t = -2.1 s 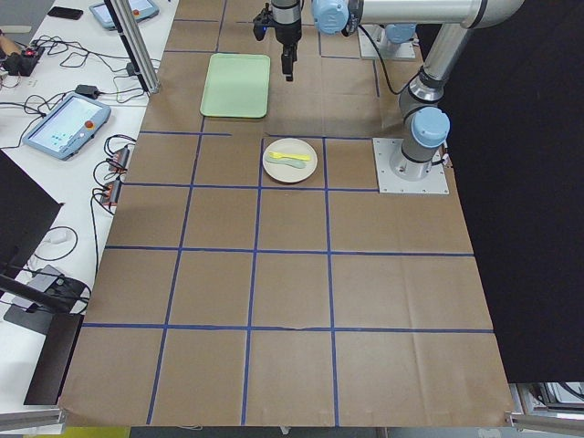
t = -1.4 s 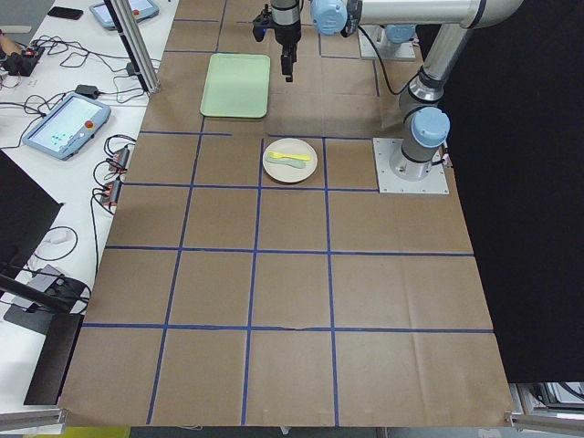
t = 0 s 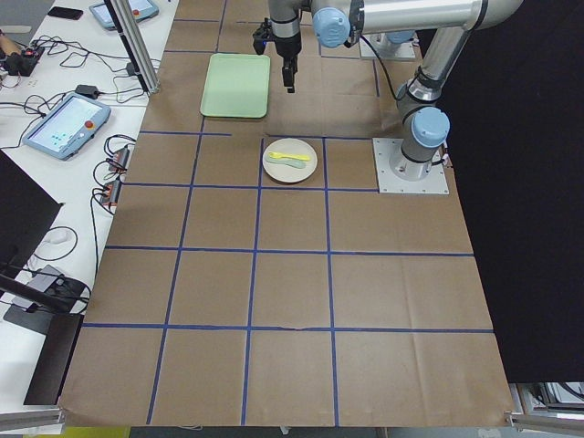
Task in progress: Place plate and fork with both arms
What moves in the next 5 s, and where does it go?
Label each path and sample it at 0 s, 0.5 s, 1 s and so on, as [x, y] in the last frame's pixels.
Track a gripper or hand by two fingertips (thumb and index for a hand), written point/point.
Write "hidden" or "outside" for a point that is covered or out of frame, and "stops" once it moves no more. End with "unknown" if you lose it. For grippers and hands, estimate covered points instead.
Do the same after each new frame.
white round plate: [289, 160] [289, 160] [289, 160] [289, 160] [289, 160] [289, 160] [289, 160] [289, 160] [284, 152] [275, 140] [263, 122]
yellow plastic fork: [289, 156] [289, 156] [289, 156] [289, 156] [289, 156] [289, 156] [289, 156] [289, 156] [284, 149] [275, 137] [270, 130]
pale green spoon: [287, 162] [287, 162] [287, 162] [287, 162] [287, 162] [287, 162] [287, 162] [287, 162] [282, 155] [273, 143] [268, 136]
human hand: [16, 55]/[21, 52] [16, 48]/[25, 43] [17, 42]/[30, 35] [16, 39]/[31, 31] [15, 38]/[29, 32] [13, 37]/[27, 32] [17, 41]/[28, 38] [20, 45]/[29, 43] stops
robot's left gripper: [292, 94]/[294, 76] [287, 132]/[290, 112] [284, 168]/[288, 147] [286, 188]/[288, 166] [289, 188]/[291, 171] [291, 186]/[291, 176] [290, 188]/[290, 179] [290, 185]/[290, 182] [287, 182]/[288, 181] [277, 168]/[277, 167] [264, 143]/[264, 142]

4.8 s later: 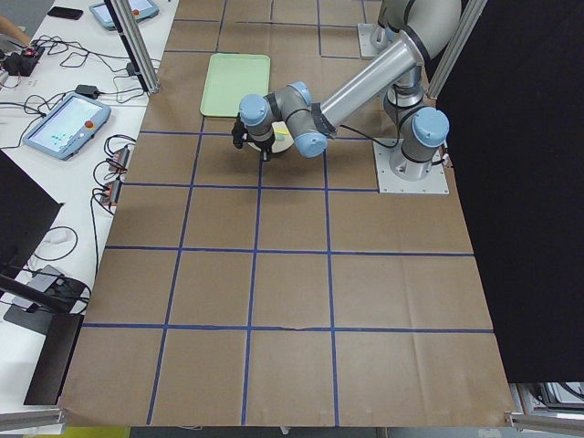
white round plate: [270, 133] [253, 106] [246, 96] [240, 89] [235, 82] stops
yellow plastic fork: [270, 130] hidden hidden hidden hidden hidden hidden hidden [235, 80] stops
pale green spoon: [268, 136] hidden hidden hidden hidden hidden hidden hidden [234, 85] stops
robot's left gripper: [270, 154]/[270, 153] [255, 128]/[255, 127] [241, 107]/[241, 106] [233, 100]/[233, 99] [233, 101]/[233, 100] [234, 100]/[234, 99] [238, 102]/[239, 92] [257, 92]/[258, 72] [301, 80]/[300, 61] [297, 77]/[297, 58] [292, 84]/[292, 66]
robot's right gripper: outside outside outside outside outside outside outside outside outside outside [238, 22]/[243, 9]

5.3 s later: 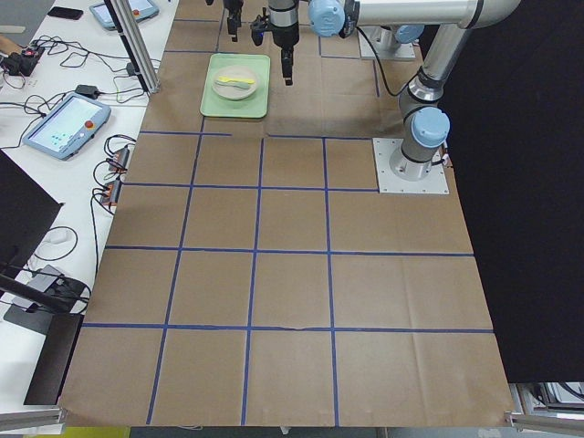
yellow plastic fork: [235, 80] [235, 80] [235, 80] [235, 80] [235, 80] [235, 80] [235, 78] [235, 74] [235, 69] [235, 54] [235, 55]
robot's right gripper: [234, 43]/[238, 29] [232, 64]/[235, 52] [233, 72]/[235, 64] [235, 77]/[236, 70] [235, 82]/[237, 75] [236, 85]/[238, 78] [236, 83]/[237, 80] [236, 82]/[237, 79] [236, 73]/[236, 71] [236, 58]/[237, 55] [236, 59]/[237, 56]

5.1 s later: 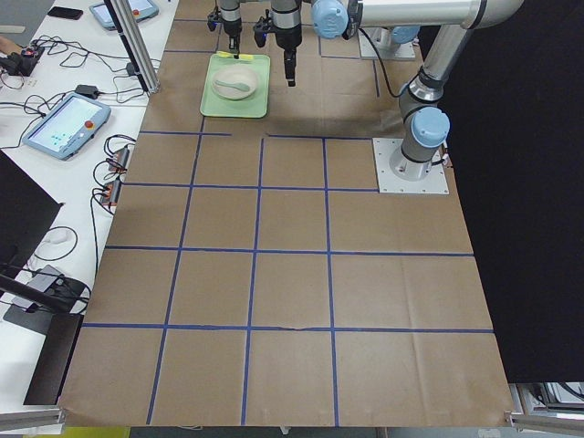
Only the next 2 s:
robot's right gripper: [236, 60]/[236, 58] [233, 65]/[234, 62] [234, 62]/[236, 53] [242, 34]/[245, 21] [265, 6]/outside

